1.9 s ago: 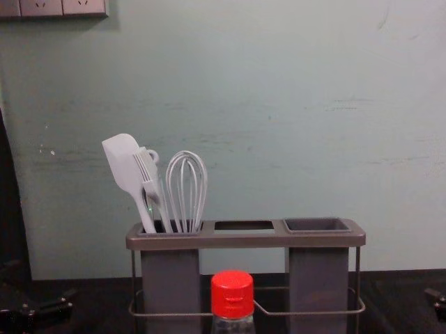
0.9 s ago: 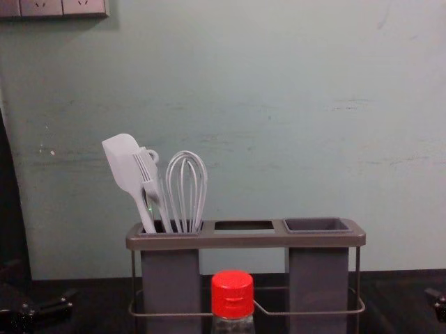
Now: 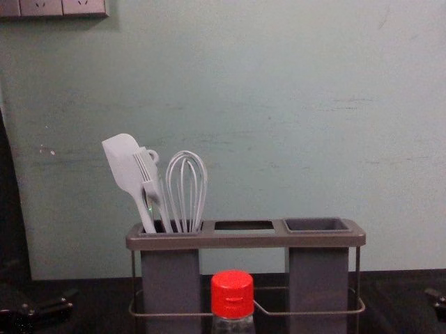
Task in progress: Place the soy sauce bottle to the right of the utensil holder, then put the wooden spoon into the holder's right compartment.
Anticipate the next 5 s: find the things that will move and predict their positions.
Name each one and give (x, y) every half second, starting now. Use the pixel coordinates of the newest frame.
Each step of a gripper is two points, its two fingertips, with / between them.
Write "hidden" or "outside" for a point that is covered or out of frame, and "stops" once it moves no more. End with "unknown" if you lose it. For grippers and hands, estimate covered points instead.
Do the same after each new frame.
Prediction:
robot's right gripper: (431, 297)/outside (431, 297)/outside (442, 282)/outside outside outside outside/(426, 290) outside/(330, 300) outside/(264, 284) (191, 325)/(235, 278) (190, 326)/(235, 279) (196, 317)/(228, 283)

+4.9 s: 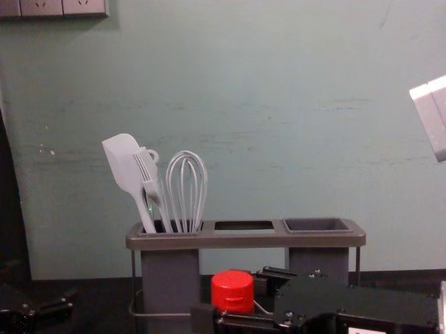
soy sauce bottle with red cap: (233, 303) (237, 301) hidden hidden hidden (433, 275) (412, 274) (397, 274) (394, 277) stops
robot's right gripper: (194, 320)/(230, 282) (206, 308)/(223, 290) (206, 287)/(224, 269) (368, 249)/(383, 233) outside (422, 218)/(437, 209) (384, 218)/(399, 210) (373, 222)/(388, 214) (370, 227)/(384, 218) (365, 229)/(388, 215) (359, 234)/(396, 212)

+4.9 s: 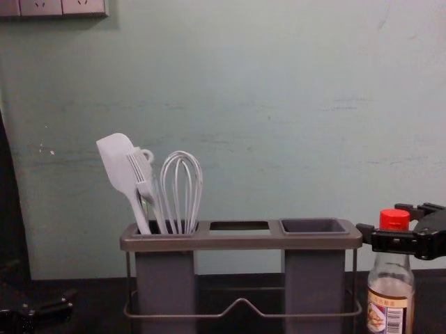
robot's right gripper: (360, 233)/(395, 212) (364, 230)/(402, 209) (386, 184)/(427, 162) (395, 143)/(439, 118) (353, 238)/(386, 206) outside/(355, 325) outside outside outside outside outside

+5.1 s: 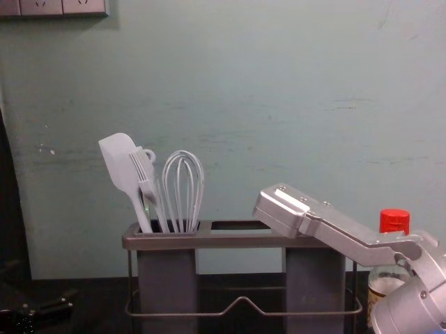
wooden spoon: hidden hidden hidden (259, 308) (301, 240) (307, 176) (298, 121) (280, 108) (277, 134) (286, 151) (304, 148)
robot's right gripper: outside outside outside outside/(269, 306) (237, 209)/(275, 176) (252, 120)/(292, 98) (250, 62)/(288, 44) (231, 56)/(267, 39) (230, 89)/(263, 71) (239, 107)/(273, 89) (266, 105)/(300, 84)

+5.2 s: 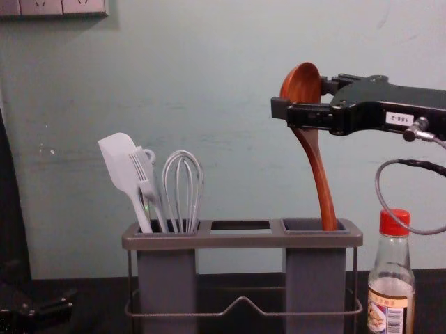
wooden spoon: (311, 147) (318, 148) (316, 178) (311, 198) (309, 206) (288, 210) (283, 210) stops
robot's right gripper: (276, 107)/(309, 85) (289, 109)/(323, 86) (288, 142)/(323, 119) (284, 171)/(318, 147) (281, 181)/(315, 158) (279, 182)/(319, 154) (281, 182)/(321, 154) (310, 187)/(361, 152) (353, 234)/(415, 199) (374, 292)/(438, 261) (371, 297)/(434, 265)

